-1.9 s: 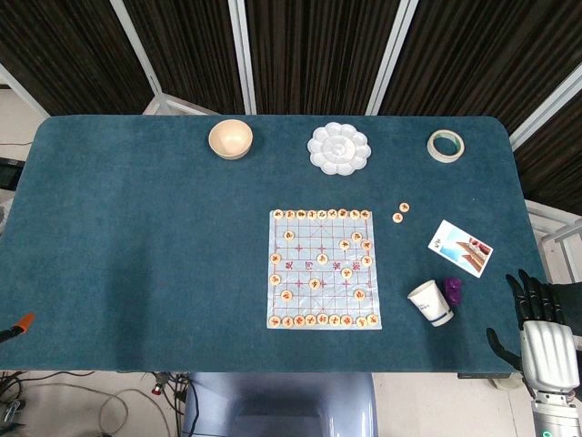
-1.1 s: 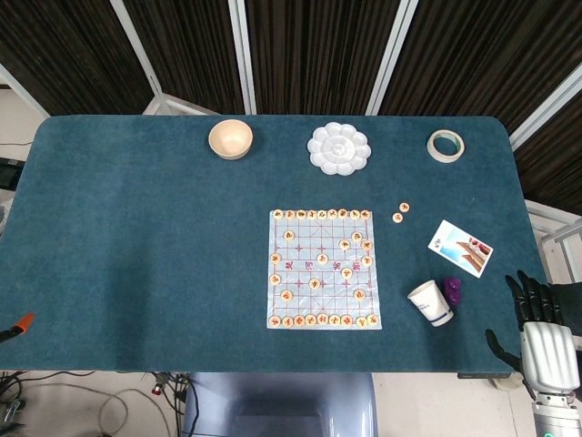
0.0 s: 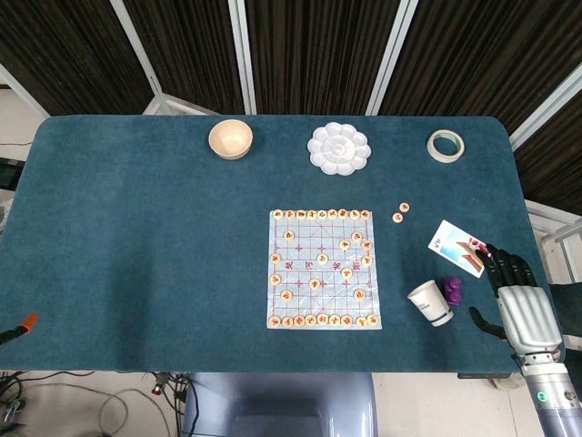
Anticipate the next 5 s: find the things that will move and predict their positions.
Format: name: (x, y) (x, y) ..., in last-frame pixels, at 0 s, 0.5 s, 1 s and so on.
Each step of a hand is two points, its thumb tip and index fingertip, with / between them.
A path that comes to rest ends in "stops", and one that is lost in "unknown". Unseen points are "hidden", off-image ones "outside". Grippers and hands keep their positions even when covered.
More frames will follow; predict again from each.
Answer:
right robot hand: (472, 310)/(477, 252) (427, 291)/(424, 236) (376, 286)/(369, 240) (355, 281)/(349, 241) (359, 275)/(354, 239) (358, 277)/(353, 246) (354, 277)/(350, 252) (352, 280)/(348, 256) (349, 282)/(346, 259) (348, 282)/(345, 263) (348, 281)/(346, 265)

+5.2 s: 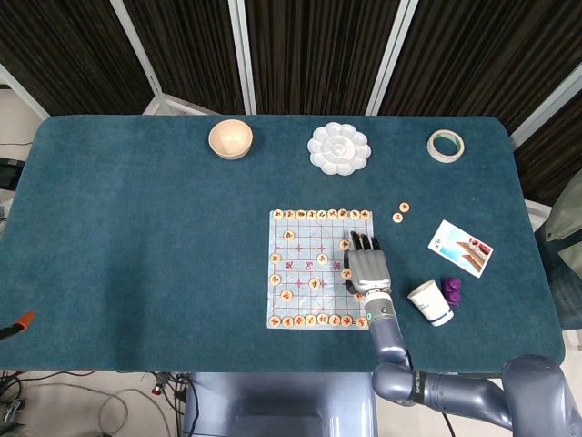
round xiangqi piece with red character: (346, 273) (346, 274) (346, 273) (348, 265) (347, 262) stops
right robot hand: (347, 281)/(346, 267) (346, 281)/(346, 268) (347, 280)/(346, 267) (348, 273)/(347, 259) (348, 269)/(347, 255) (347, 268)/(346, 254) (346, 267)/(346, 253) (347, 267)/(346, 253) (347, 268)/(346, 252) (347, 264)/(344, 242) (403, 270)/(401, 230)

